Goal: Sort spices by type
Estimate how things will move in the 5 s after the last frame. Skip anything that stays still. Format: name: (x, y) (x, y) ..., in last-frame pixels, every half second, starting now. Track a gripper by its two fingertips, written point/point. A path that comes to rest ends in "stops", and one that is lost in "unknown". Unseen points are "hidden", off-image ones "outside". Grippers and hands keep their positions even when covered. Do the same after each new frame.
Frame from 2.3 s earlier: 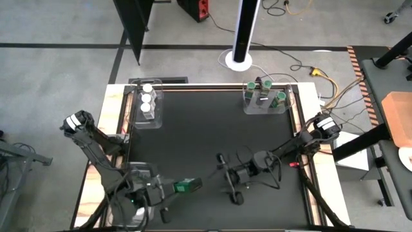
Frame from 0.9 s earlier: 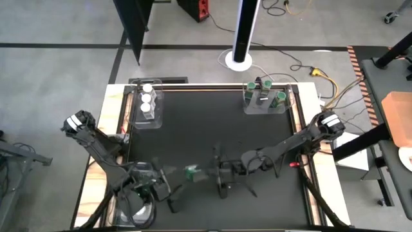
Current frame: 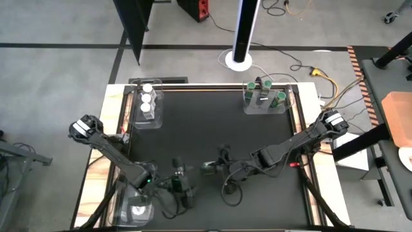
black-capped spice jar with green label: (210, 168) (209, 168) (201, 173) (164, 191) (141, 205) (134, 207) (133, 202) (133, 196) (132, 189) (130, 185) (132, 185)
left gripper: (194, 167)/(198, 187) (202, 165)/(205, 178) (198, 169)/(199, 178) (164, 187)/(164, 197) (144, 200)/(142, 211) (138, 202)/(136, 213) (137, 197)/(135, 207) (137, 191)/(135, 201) (136, 185)/(134, 195) (135, 180)/(134, 190) (136, 181)/(135, 190)
right gripper: (205, 164)/(207, 173) (206, 164)/(207, 173) (207, 163)/(210, 177) (215, 164)/(220, 181) (216, 176)/(222, 191) (210, 185)/(214, 199) (203, 180)/(207, 192) (198, 167)/(204, 177) (194, 153)/(200, 162) (192, 158)/(199, 167) (191, 155)/(197, 164)

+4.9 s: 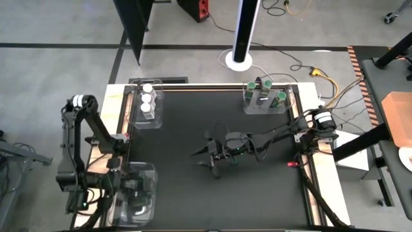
left gripper: (136, 180)/(135, 190) (136, 181)/(135, 191) (137, 180)/(135, 192) (137, 179)/(136, 194) (140, 177)/(138, 193) (153, 172)/(151, 186) (165, 166)/(164, 179) (170, 158)/(169, 170) (164, 148)/(164, 157) (158, 139)/(158, 144) (159, 133)/(159, 137)
right gripper: (191, 155)/(197, 164) (191, 155)/(196, 164) (190, 154)/(194, 163) (190, 153)/(192, 163) (192, 152)/(194, 163) (203, 152)/(206, 162) (214, 153)/(217, 162) (225, 150)/(229, 158) (238, 143)/(242, 149) (251, 137)/(254, 140) (265, 139)/(267, 141)

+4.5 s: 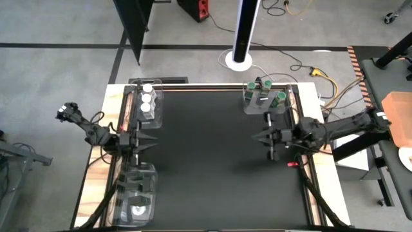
left gripper: (158, 139)/(158, 144) (159, 133)/(159, 137) (159, 130)/(159, 133) (158, 131)/(159, 133) (159, 127)/(160, 129) (160, 128)/(161, 130) (161, 128)/(162, 130) (161, 129)/(161, 131) stops
right gripper: (251, 137)/(254, 140) (265, 139)/(267, 141) (276, 140)/(277, 142) (283, 142)/(283, 144) (271, 135)/(272, 137) (263, 134)/(264, 136) stops

